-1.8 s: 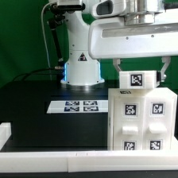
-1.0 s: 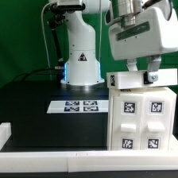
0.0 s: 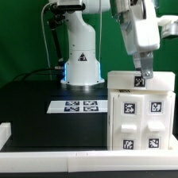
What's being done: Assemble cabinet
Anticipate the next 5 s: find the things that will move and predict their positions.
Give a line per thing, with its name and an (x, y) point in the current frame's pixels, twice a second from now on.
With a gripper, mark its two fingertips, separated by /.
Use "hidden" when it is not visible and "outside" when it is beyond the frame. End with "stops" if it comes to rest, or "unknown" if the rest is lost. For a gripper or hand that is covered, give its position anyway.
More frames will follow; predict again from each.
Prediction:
gripper: (141, 76)/(147, 78) (144, 65)/(152, 63) (139, 66)/(163, 62) (134, 70)/(173, 65) (130, 68)/(173, 62) (132, 68)/(167, 63) (136, 69)/(157, 65) (140, 74)/(147, 70) (135, 81)/(143, 76) (135, 80)/(142, 77) (126, 81)/(146, 77)

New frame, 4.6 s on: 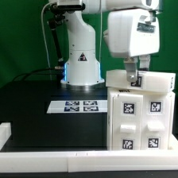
gripper: (133, 80)/(143, 77) (125, 81)/(148, 78) (125, 80)/(153, 78) (126, 80)/(155, 78) (129, 80)/(154, 78) (133, 80)/(151, 79) (141, 79)/(146, 80) (146, 78)/(142, 81) (150, 71)/(145, 72) (151, 66)/(149, 66) (142, 68)/(169, 64)

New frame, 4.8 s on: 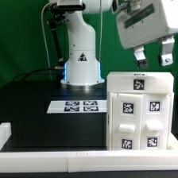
gripper: (145, 68)/(161, 65) (140, 66)/(175, 61) (133, 68)/(176, 61) (131, 67)/(168, 62) (132, 68)/(157, 64) (136, 70)/(143, 66) (137, 79)/(137, 75) (134, 80)/(135, 76) (130, 80)/(140, 77) (125, 79)/(148, 77) (124, 79)/(151, 77)

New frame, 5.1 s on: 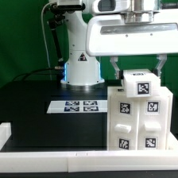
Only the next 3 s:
white cabinet top: (140, 83) (137, 82) (136, 82) (136, 81) (135, 81) (134, 81) (133, 81)
white cabinet body: (139, 121) (138, 120) (137, 120) (136, 119) (135, 119) (134, 119) (133, 119)
white cabinet door with handle: (124, 126) (122, 124) (120, 123) (118, 121) (116, 119) (115, 119) (113, 120)
gripper: (124, 78)/(152, 77) (126, 77)/(153, 77) (129, 77)/(153, 77) (137, 76)/(150, 77) (143, 75)/(141, 79) (144, 75)/(140, 80) (146, 69)/(142, 73)

